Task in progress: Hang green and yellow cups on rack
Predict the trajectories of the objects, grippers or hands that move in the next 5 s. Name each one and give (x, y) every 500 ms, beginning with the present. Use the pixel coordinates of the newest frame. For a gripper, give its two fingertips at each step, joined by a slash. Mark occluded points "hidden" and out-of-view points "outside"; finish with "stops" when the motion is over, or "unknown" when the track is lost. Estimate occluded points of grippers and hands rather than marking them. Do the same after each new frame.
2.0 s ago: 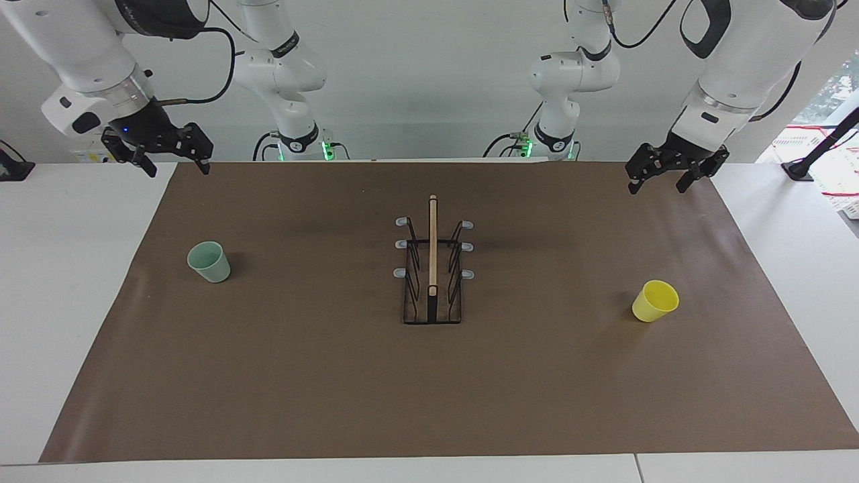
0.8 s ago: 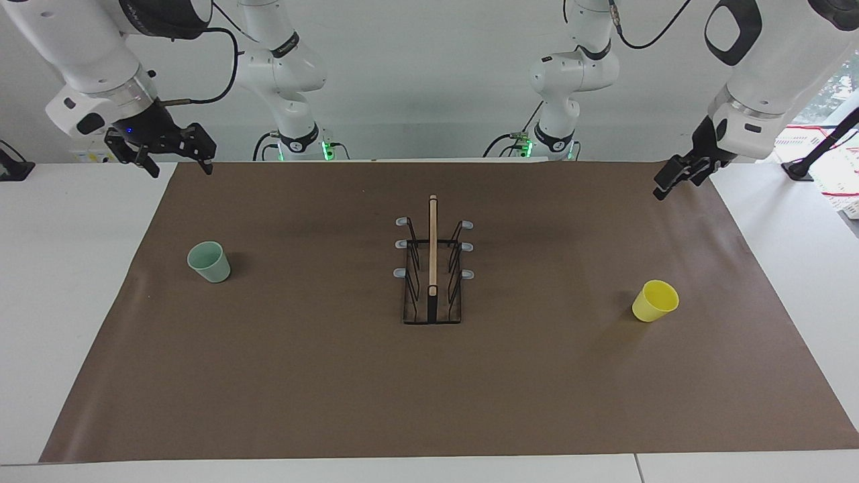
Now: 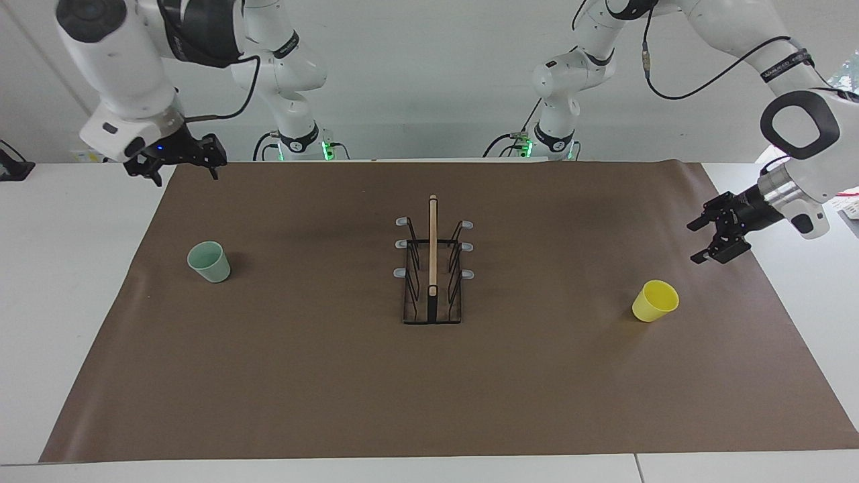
green cup: (208, 262) (208, 262) (208, 262) (208, 262) (208, 262) (207, 263) (205, 261) (199, 261) (178, 262) (163, 259) (166, 261)
yellow cup: (655, 301) (655, 301) (655, 301) (651, 307) (649, 311) (646, 298) (596, 266) (535, 238) (514, 227) (491, 223) (474, 218)
robot's left gripper: (696, 260)/(692, 230) (716, 307)/(689, 275) (683, 319)/(654, 290) (672, 328)/(641, 300) (655, 332)/(633, 313) (672, 325)/(647, 306) (610, 287)/(602, 265) (544, 258)/(548, 237) (520, 242)/(526, 223) (499, 241)/(506, 223) (478, 231)/(488, 213)
robot's right gripper: (161, 182)/(212, 176) (213, 241)/(252, 224) (252, 255)/(270, 228) (251, 269)/(256, 239) (231, 281)/(232, 250) (218, 284)/(218, 253) (211, 283)/(212, 253) (204, 279)/(205, 258) (171, 281)/(178, 261) (138, 269)/(160, 252) (156, 274)/(182, 259)

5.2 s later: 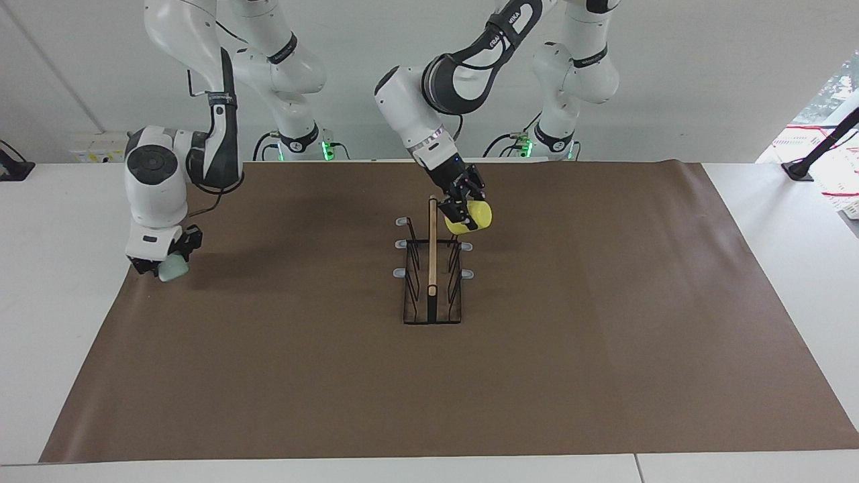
green cup: (170, 263) (171, 251) (204, 238) (272, 222) (333, 199) (370, 194) (395, 202) (404, 216) (406, 223) (407, 229) (406, 234)
yellow cup: (470, 216) (463, 228) (460, 237) stops
robot's left gripper: (475, 229)/(485, 212) (459, 221)/(472, 201) (473, 216)/(496, 190) (533, 237)/(567, 216) (604, 232)/(642, 223) (661, 202)/(703, 197) (658, 180)/(703, 178) (656, 181)/(701, 179) stops
robot's right gripper: (154, 273)/(182, 260) (138, 256)/(169, 244) (187, 252)/(215, 238) (273, 238)/(293, 216) (335, 217)/(346, 186) (396, 210)/(405, 181) (399, 220)/(410, 193) (407, 232)/(417, 206) (409, 239)/(419, 214) (405, 241)/(417, 211) (374, 241)/(388, 203)

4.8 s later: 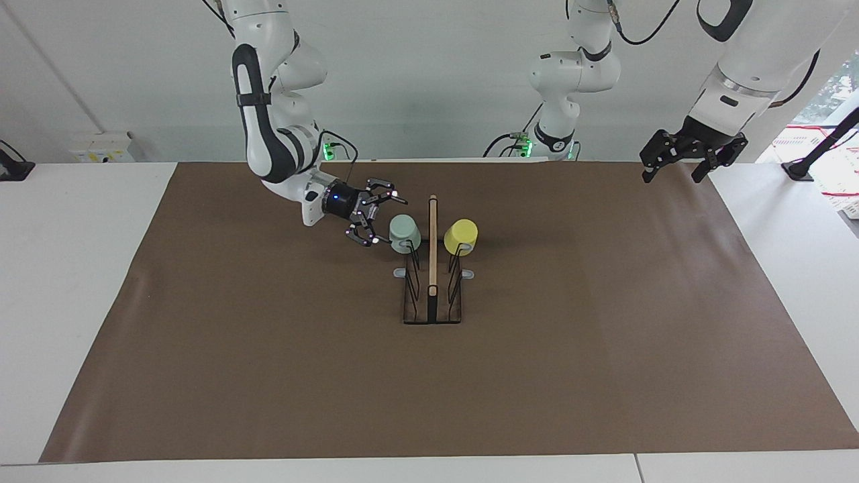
robot's right gripper: (391, 240)/(405, 204) (320, 244)/(334, 206) (254, 244)/(274, 207) (201, 225)/(238, 196) (169, 186)/(219, 175) (171, 177)/(221, 175) (173, 178)/(222, 176) (172, 176)/(221, 173) (164, 164)/(215, 162) stops

